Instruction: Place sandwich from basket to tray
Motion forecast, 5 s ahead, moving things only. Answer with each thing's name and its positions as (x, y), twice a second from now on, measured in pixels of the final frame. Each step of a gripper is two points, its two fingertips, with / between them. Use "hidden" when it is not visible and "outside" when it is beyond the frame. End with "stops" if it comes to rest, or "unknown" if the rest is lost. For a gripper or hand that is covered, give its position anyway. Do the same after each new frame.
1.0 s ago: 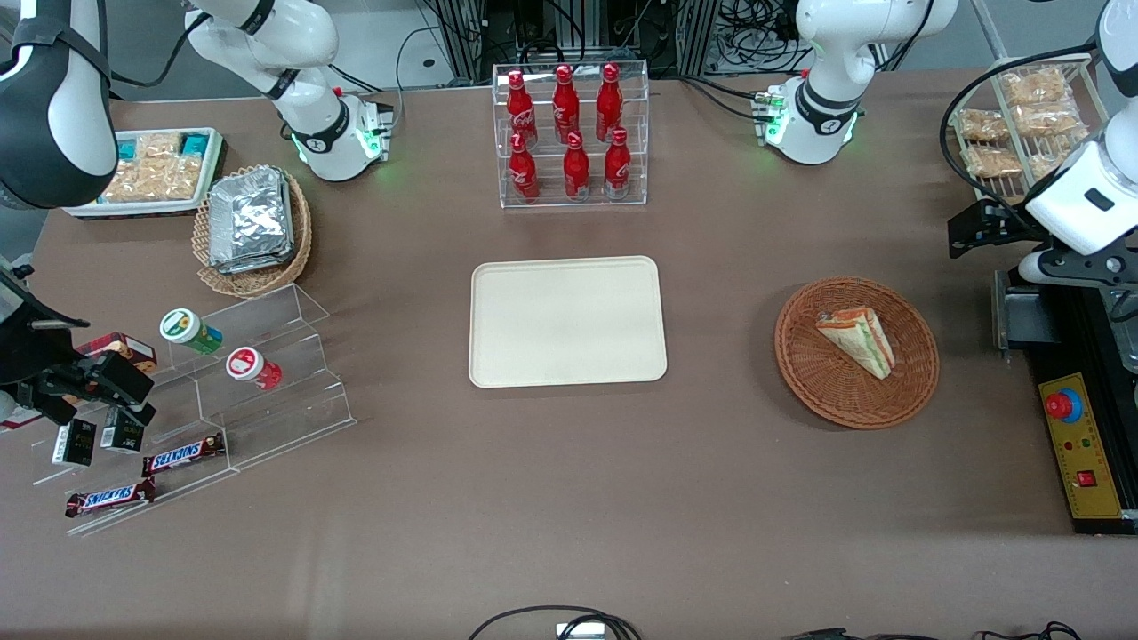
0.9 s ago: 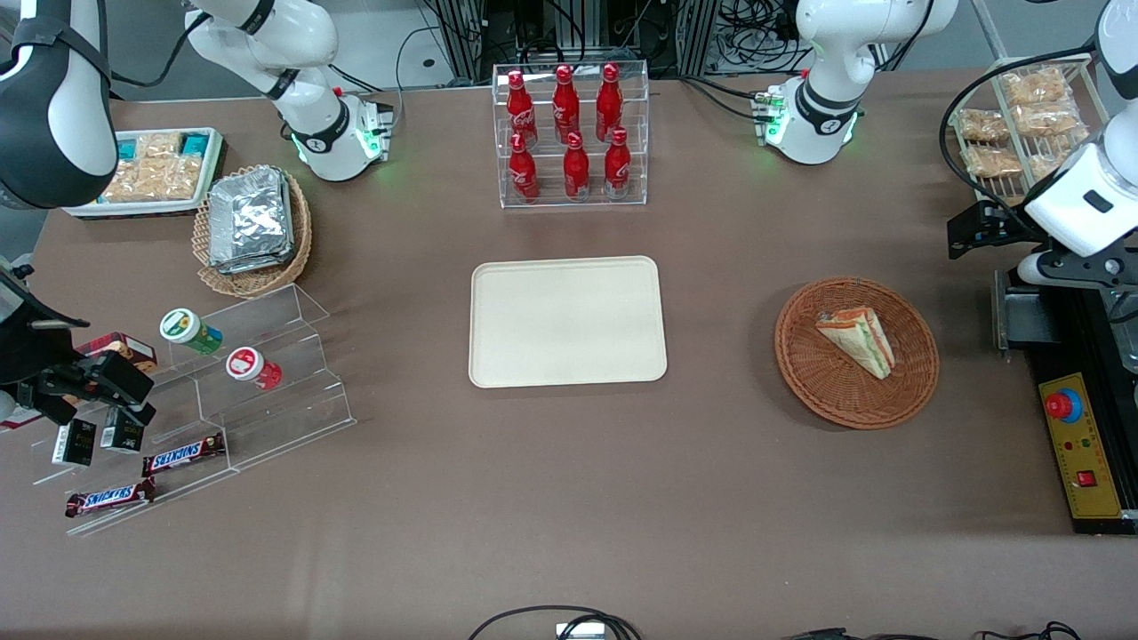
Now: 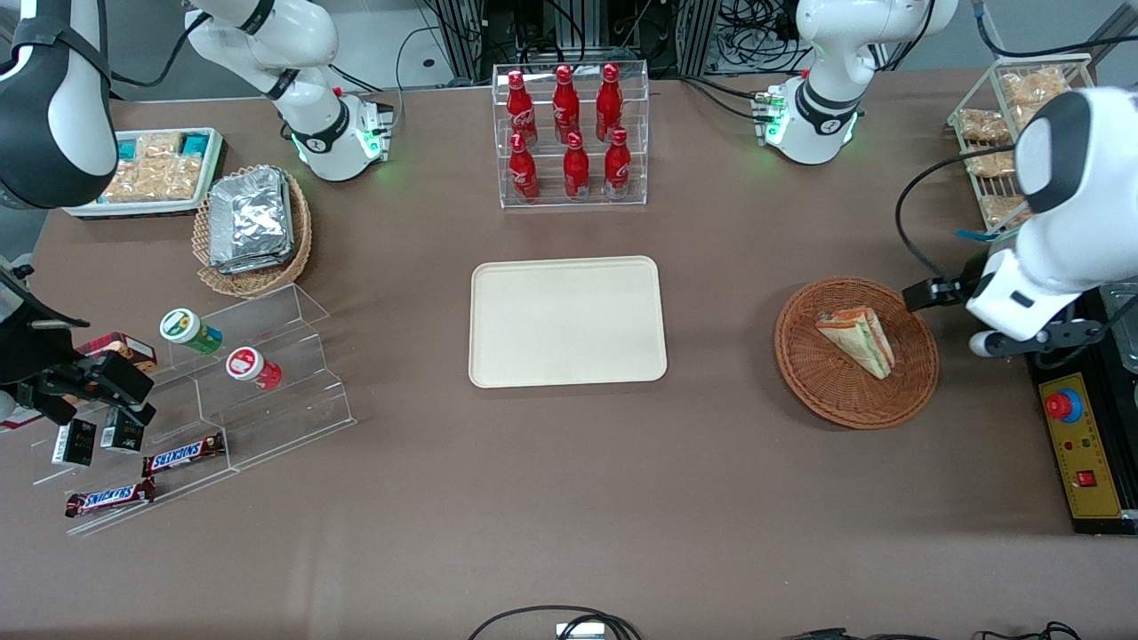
wrapped triangular sandwich: (859, 340) (859, 340) (859, 340) (859, 340) (859, 340) (859, 340) (859, 340) (864, 338) (872, 331) (823, 332) (743, 326)
gripper: (911, 306)/(974, 296) (883, 321)/(933, 298) (871, 332)/(911, 302) (858, 338)/(891, 307) (851, 347)/(881, 317) (850, 351)/(877, 320) (850, 344)/(864, 327) (856, 340)/(864, 331) (867, 327)/(876, 322) (825, 326)/(836, 324) (733, 303)/(744, 304)

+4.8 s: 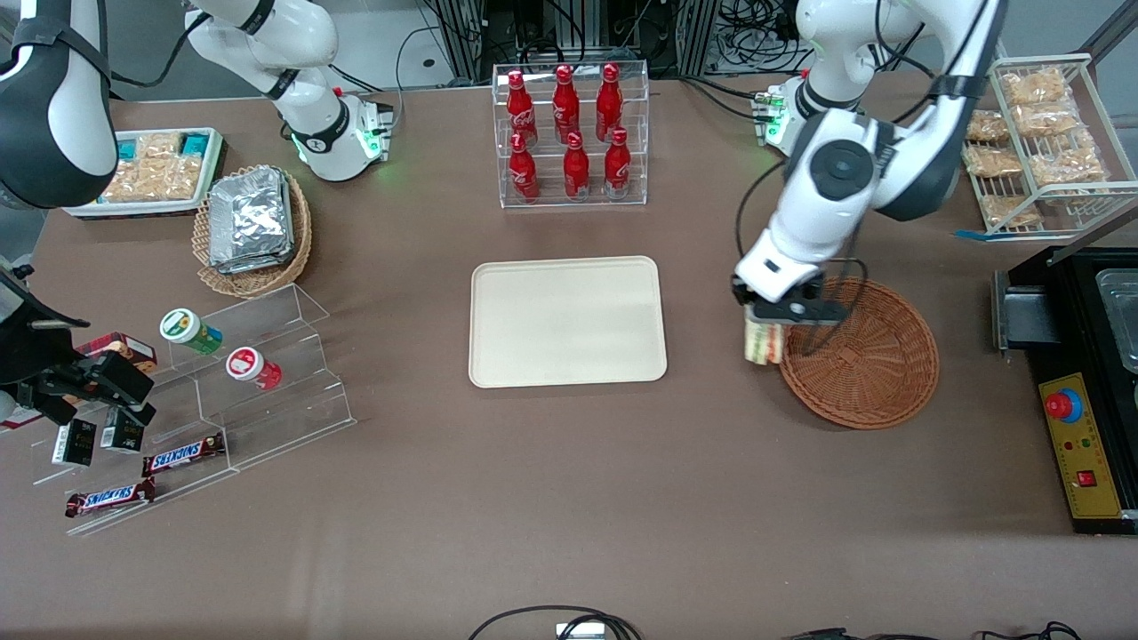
wrapped triangular sandwich: (765, 331) (697, 315) (648, 305) (628, 302) (621, 297) stops
gripper: (755, 310)/(766, 311) (691, 292)/(701, 293) (644, 285)/(655, 286) (624, 288)/(634, 289) (615, 286)/(624, 287) (606, 289)/(631, 290) (595, 294)/(640, 295) (608, 327)/(656, 318) (677, 364)/(726, 342) (736, 373)/(786, 343) (795, 362)/(848, 331)

